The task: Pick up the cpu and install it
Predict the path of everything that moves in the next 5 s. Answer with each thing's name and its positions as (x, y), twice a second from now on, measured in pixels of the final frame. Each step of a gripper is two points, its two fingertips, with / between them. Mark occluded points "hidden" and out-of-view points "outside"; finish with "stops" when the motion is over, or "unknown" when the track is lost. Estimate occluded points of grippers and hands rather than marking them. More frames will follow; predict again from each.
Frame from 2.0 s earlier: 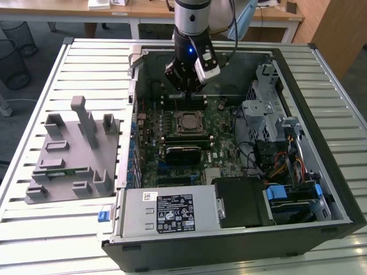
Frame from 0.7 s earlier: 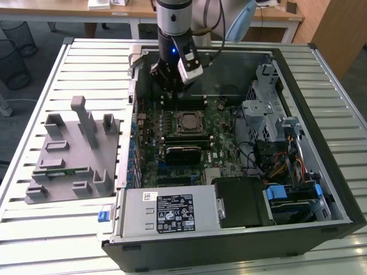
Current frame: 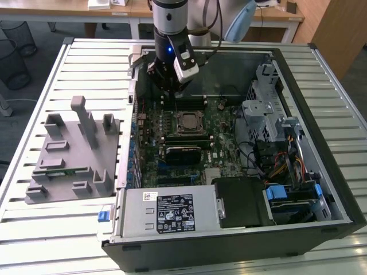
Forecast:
metal CPU socket lever: (175, 103) (175, 103) (176, 103) (177, 103) (178, 103) (179, 103) (181, 104) (182, 104) (184, 105) (186, 105) (187, 106)
black robot gripper: (170, 101)/(173, 101) (170, 100)/(172, 100) (170, 99)/(173, 99) (172, 98)/(174, 98) (174, 98)/(176, 98) (175, 97)/(178, 97) (177, 97)/(179, 97) (178, 98)/(180, 98) (179, 99)/(181, 99) stops

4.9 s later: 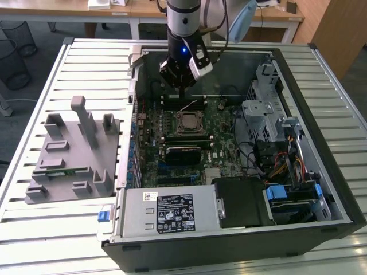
black robot gripper: (181, 100)/(183, 100) (182, 101)/(184, 101) (183, 103)/(185, 103) (184, 104)/(186, 104) (186, 106)/(188, 106) (187, 107)/(190, 107) (189, 109)/(191, 109) (190, 110)/(192, 110) (191, 111)/(193, 111) stops

